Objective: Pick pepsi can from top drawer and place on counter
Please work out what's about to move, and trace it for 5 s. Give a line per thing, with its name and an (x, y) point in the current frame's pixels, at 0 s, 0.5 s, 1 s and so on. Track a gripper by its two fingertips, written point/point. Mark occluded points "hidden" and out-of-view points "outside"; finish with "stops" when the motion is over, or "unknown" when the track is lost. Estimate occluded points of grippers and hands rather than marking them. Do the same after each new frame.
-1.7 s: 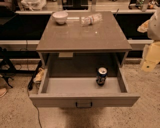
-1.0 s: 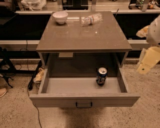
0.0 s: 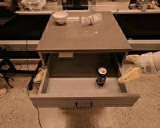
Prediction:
blue pepsi can: (102, 76) (102, 76) (102, 76) (102, 76) (102, 76) (102, 76) (102, 76) (101, 76) (107, 72) (115, 65) (115, 64)
robot gripper: (118, 81)/(126, 57) (116, 81)/(124, 58) (110, 80)/(120, 59) (103, 81)/(115, 61) (98, 81)/(113, 63) (96, 81)/(110, 66) (94, 79)/(105, 68) (96, 75)/(102, 68) (103, 71)/(108, 64) (112, 65)/(117, 57) (112, 64)/(117, 56)

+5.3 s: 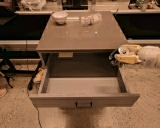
blue pepsi can: (118, 56) (114, 42) (109, 38) (96, 31) (88, 29) (82, 28) (81, 28) stops
robot gripper: (115, 56)/(120, 47) (111, 42)/(116, 31) (105, 38)/(110, 27) (91, 30)/(97, 20) (82, 26)/(88, 18) (77, 24)/(82, 18) (74, 24)/(79, 19) (74, 25)/(79, 19) (74, 25)/(79, 19) (73, 26)/(80, 19) (70, 28)/(81, 17)

